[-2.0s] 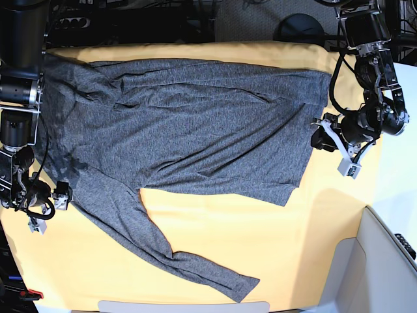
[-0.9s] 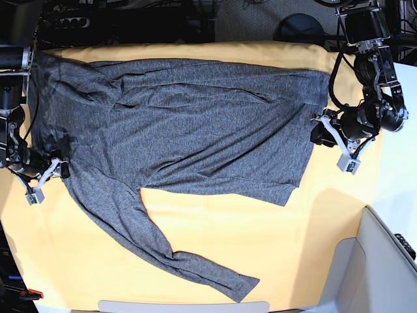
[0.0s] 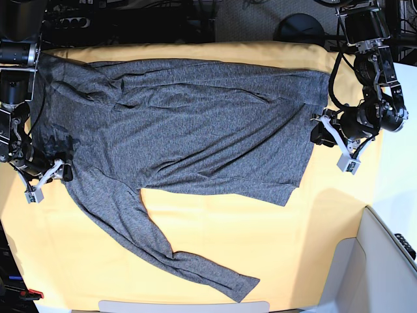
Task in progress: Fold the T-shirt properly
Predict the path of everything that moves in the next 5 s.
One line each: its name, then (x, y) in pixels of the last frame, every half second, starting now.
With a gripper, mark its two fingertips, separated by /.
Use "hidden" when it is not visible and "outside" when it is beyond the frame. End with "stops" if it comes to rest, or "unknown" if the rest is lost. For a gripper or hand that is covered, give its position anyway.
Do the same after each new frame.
grey long-sleeved T-shirt: (171, 137) (171, 137) (171, 137) (171, 137) (171, 137) (171, 137) (172, 136) (173, 132) (172, 127) (172, 128) (164, 122)
robot's left gripper: (322, 139)/(312, 136) (322, 139)/(312, 136) (309, 169)/(299, 169) (292, 180)/(282, 180) (282, 182)/(272, 182) (276, 180)/(275, 180) (287, 179)/(286, 178) (304, 181)/(303, 181) (313, 167)/(312, 166) (316, 167)/(315, 166) (328, 149)/(327, 148)
robot's right gripper: (76, 170)/(60, 171) (76, 170)/(75, 170) (77, 169)/(76, 169) (77, 168)/(77, 168) (77, 168)/(77, 168) (78, 168)/(78, 168) (81, 163)/(80, 163) (71, 151)/(71, 151) (51, 143)/(50, 143) (53, 154)/(53, 155) (40, 145)/(39, 145)

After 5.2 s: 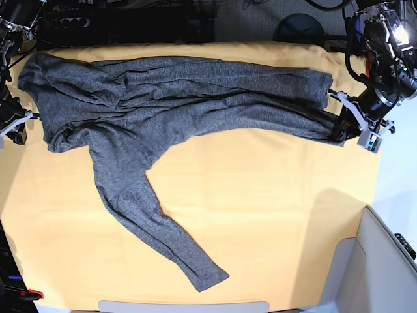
grey long-sleeved T-shirt: (158, 119) (157, 118) (156, 118) (156, 118) (156, 118) (156, 118) (155, 118) (158, 122) (167, 127) (170, 124) (164, 113)
robot's left gripper: (333, 138)/(331, 137) (326, 124)/(325, 123) (315, 120)/(313, 119) (314, 118)/(313, 117) (313, 118)/(311, 117) (312, 118)/(311, 117) (312, 118)/(311, 117) (313, 124)/(312, 124) (327, 144)/(326, 144) (338, 149)/(337, 149) (335, 126)/(334, 126)
robot's right gripper: (27, 141)/(27, 141) (37, 136)/(36, 136) (60, 162)/(42, 164) (98, 155)/(81, 157) (110, 144)/(93, 146) (116, 150)/(100, 150) (108, 154)/(107, 154) (83, 179)/(82, 179) (72, 189)/(71, 189) (63, 177)/(62, 177) (52, 140)/(51, 140)

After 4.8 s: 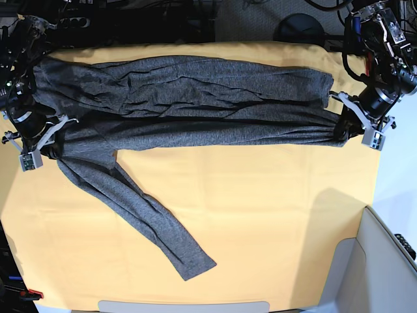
grey long-sleeved T-shirt: (167, 115) (160, 110) stops
robot's left gripper: (337, 137)/(335, 136) (328, 117)/(327, 116) (327, 115)/(320, 111) (336, 121)/(327, 116) (342, 131)/(330, 124) (340, 130)/(326, 120) (345, 129)/(327, 116) (336, 127)/(319, 115) (337, 129)/(320, 118) stops
robot's right gripper: (64, 154)/(63, 154) (54, 127)/(53, 127) (63, 119)/(46, 121) (42, 138)/(24, 137) (42, 161)/(25, 159) (47, 167)/(30, 164) (46, 168)/(30, 165) (47, 167)/(31, 164) (48, 178)/(32, 174) (105, 191)/(90, 189) (107, 177)/(93, 175)

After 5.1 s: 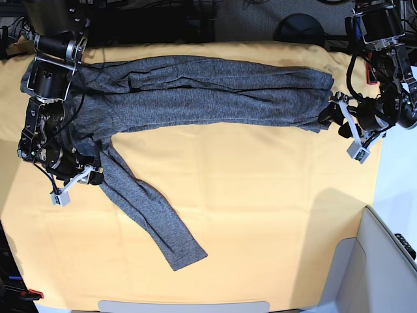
robot's left gripper: (338, 129)/(321, 119) (338, 132)/(321, 121) (338, 134)/(321, 123) (335, 134)/(318, 123) (330, 132)/(313, 122) (330, 133)/(313, 123) (328, 132)/(311, 122) stops
robot's right gripper: (106, 177)/(94, 175) (113, 173)/(112, 173) (173, 146)/(173, 146) (194, 93)/(194, 93) (196, 76)/(193, 81) (200, 130)/(181, 149) (179, 189)/(164, 177) (168, 201)/(157, 183) (176, 208)/(164, 190) (185, 205)/(176, 194) (225, 180)/(224, 179)

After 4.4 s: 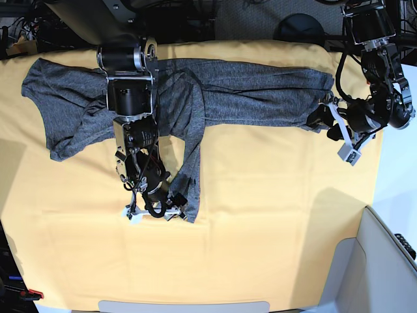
robot's left gripper: (326, 132)/(309, 122) (326, 132)/(309, 122) (332, 139)/(315, 128) (362, 149)/(344, 143) (362, 147)/(344, 141) (363, 147)/(345, 141) (372, 131)/(355, 124) (351, 104)/(335, 99) (340, 104)/(324, 99) (333, 111)/(318, 105) (326, 126)/(315, 121)
robot's right gripper: (183, 209)/(171, 194) (211, 186)/(210, 185) (286, 145)/(286, 146) (321, 107)/(321, 107) (311, 102)/(311, 103) (316, 87)/(297, 101) (278, 164)/(253, 170) (188, 159)/(165, 157) (104, 155)/(87, 144) (75, 141)/(60, 127) (75, 141)/(61, 127)

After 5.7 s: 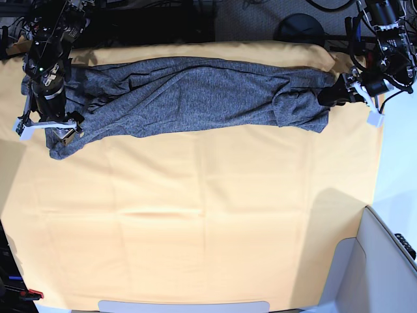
grey long-sleeved T-shirt: (162, 99) (162, 99) (162, 99) (159, 99) (142, 99) (127, 100) stops
robot's left gripper: (330, 100)/(321, 99) (335, 98)/(326, 97) (320, 100)/(311, 99) (301, 104)/(300, 104) (254, 113)/(253, 112) (199, 110)/(199, 109) (187, 109)/(187, 108) (181, 103)/(176, 93) (221, 124)/(215, 115) (229, 125)/(223, 117) (229, 125)/(223, 117)
robot's right gripper: (76, 140)/(61, 126) (76, 140)/(62, 126) (76, 140)/(61, 126) (75, 139)/(60, 126) (33, 131)/(22, 115) (16, 122)/(6, 105) (16, 122)/(6, 105) (21, 116)/(12, 99) (3, 133)/outside (34, 121)/(18, 117) (41, 115)/(28, 111)

